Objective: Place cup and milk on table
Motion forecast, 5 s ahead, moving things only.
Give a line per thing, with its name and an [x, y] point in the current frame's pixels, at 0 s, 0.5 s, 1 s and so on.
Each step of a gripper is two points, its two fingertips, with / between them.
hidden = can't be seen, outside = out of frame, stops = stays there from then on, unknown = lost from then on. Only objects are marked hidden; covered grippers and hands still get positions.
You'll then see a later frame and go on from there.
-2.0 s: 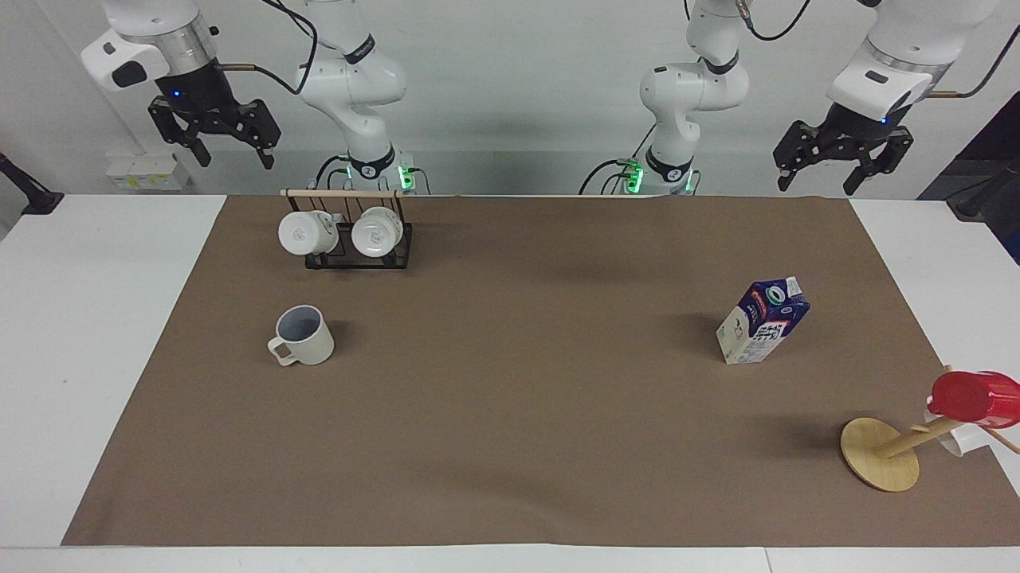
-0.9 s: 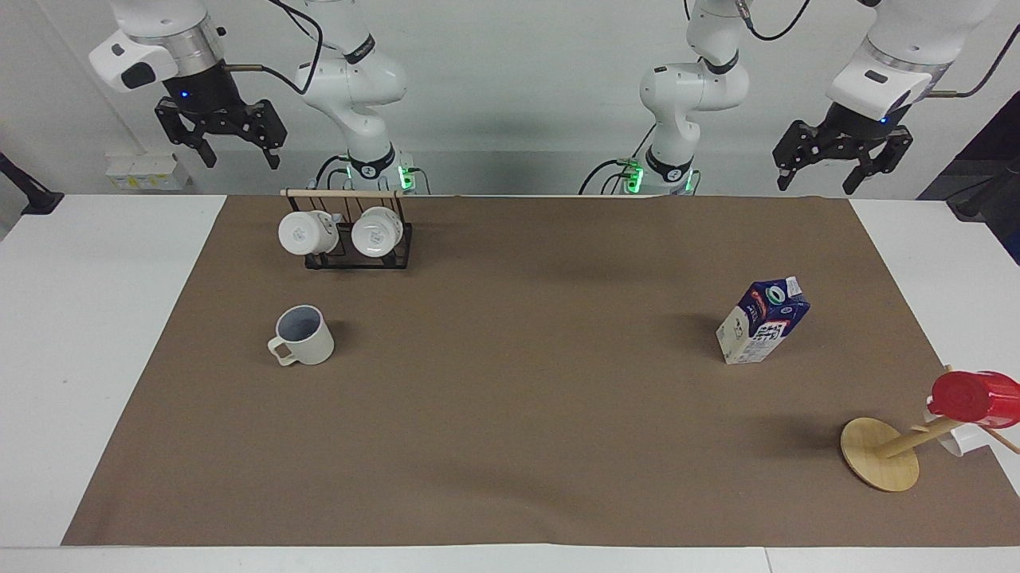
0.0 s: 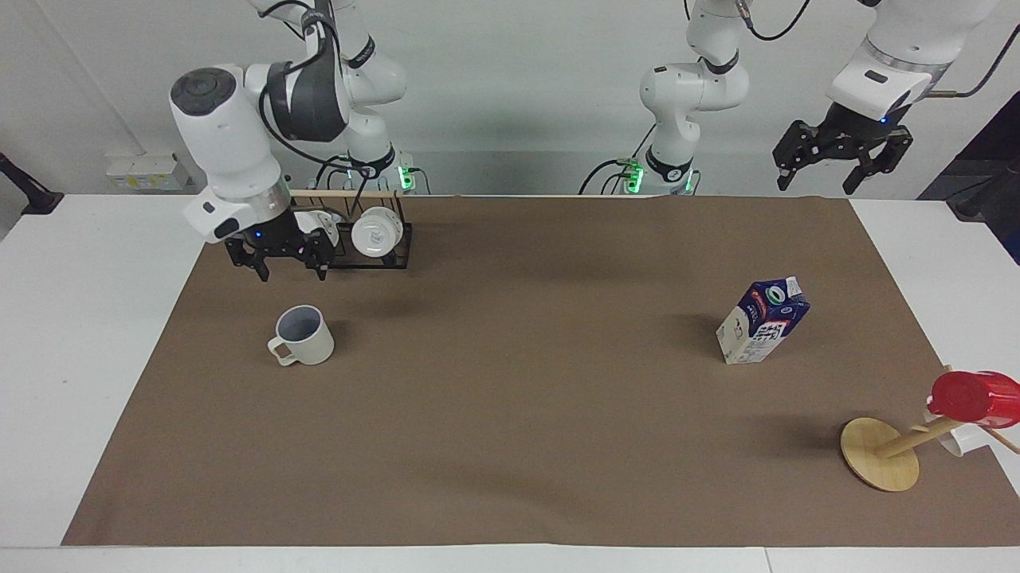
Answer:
white mug with dark interior: [303, 336] [303, 336] [303, 336] [303, 336] [303, 340] [310, 332] [366, 317] [439, 315] [495, 316] [499, 330] [497, 331]
robot's right gripper: [268, 281]/[321, 280] [291, 325]/[339, 323] [300, 332]/[346, 330] [307, 336]/[339, 335] [323, 337]/[324, 337] [335, 327]/[337, 327] [381, 309]/[383, 308] [462, 309]/[464, 309] [520, 314]/[522, 315] [520, 328]/[522, 328] [518, 330]/[520, 330]

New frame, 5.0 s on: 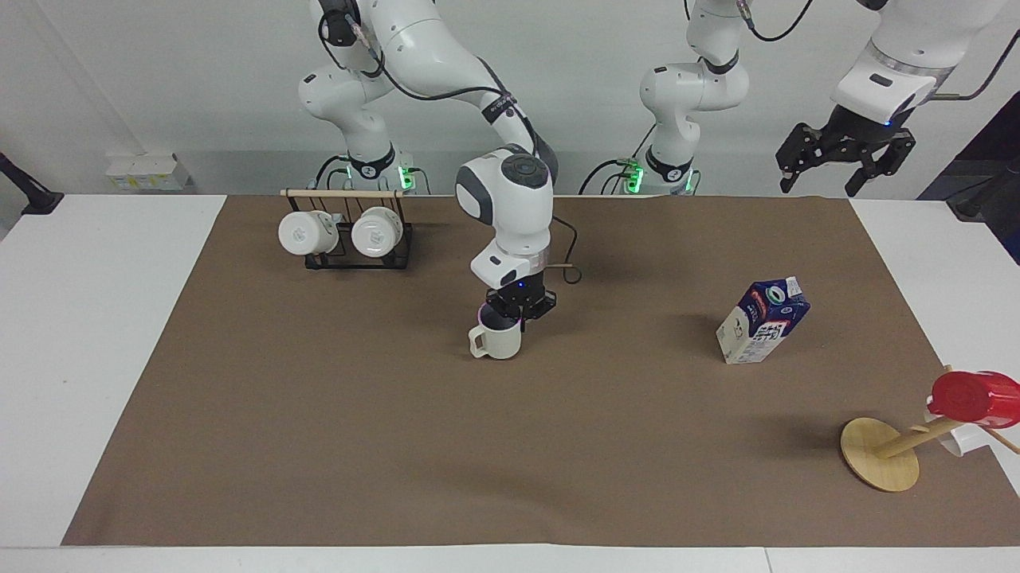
blue and white milk carton: [762, 322] [762, 322] [762, 322] [762, 322] [762, 322] [762, 322] [762, 322] [762, 322] [761, 320] [715, 316] [642, 312]
robot's left gripper: [789, 188]/[850, 191] [790, 188]/[851, 190] [791, 189]/[851, 191] [787, 219]/[845, 220] [774, 265]/[828, 266] [762, 293]/[814, 294] [758, 302]/[807, 303] [757, 305]/[800, 306] [763, 306]/[790, 307] [712, 298]/[740, 300] [637, 290]/[664, 291]
robot's right gripper: [518, 330]/[520, 330] [513, 330]/[519, 331] [496, 323]/[536, 325] [443, 282]/[493, 286] [386, 265]/[437, 269] [295, 241]/[349, 243] [223, 220]/[279, 221] [193, 187]/[253, 189] [193, 165]/[256, 165] [198, 163]/[260, 164] [203, 167]/[264, 167]

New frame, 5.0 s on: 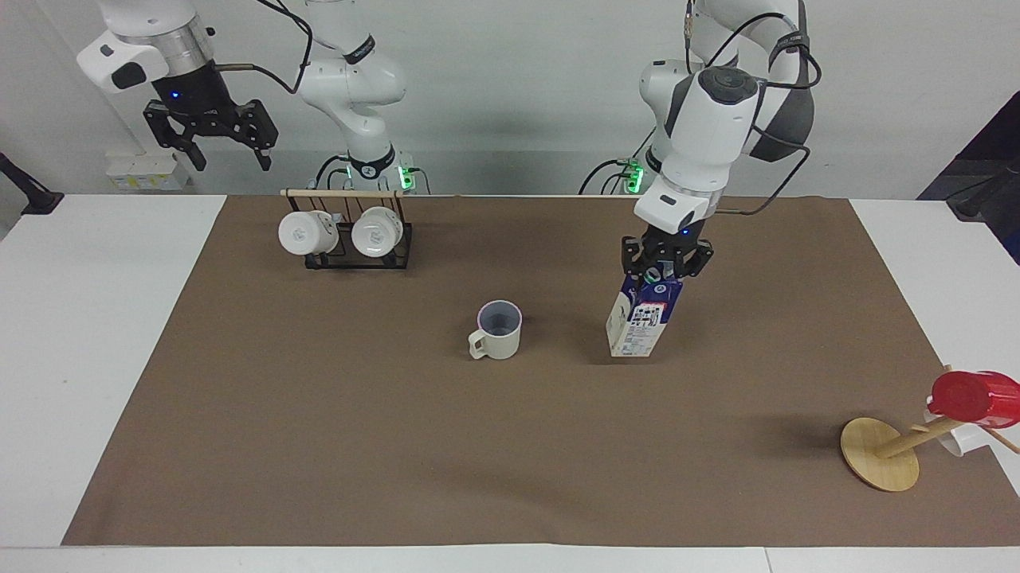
blue and white milk carton: [644, 312] [578, 323] [566, 329] [563, 331] stops
robot's left gripper: [638, 290]/[665, 291] [570, 304]/[596, 303] [557, 310]/[583, 309] [554, 315]/[580, 314] [543, 312]/[587, 311] [536, 297]/[586, 296] [605, 260]/[657, 258] [678, 256]/[732, 256] [755, 228]/[813, 231] [800, 201]/[861, 204] [802, 199]/[863, 201]

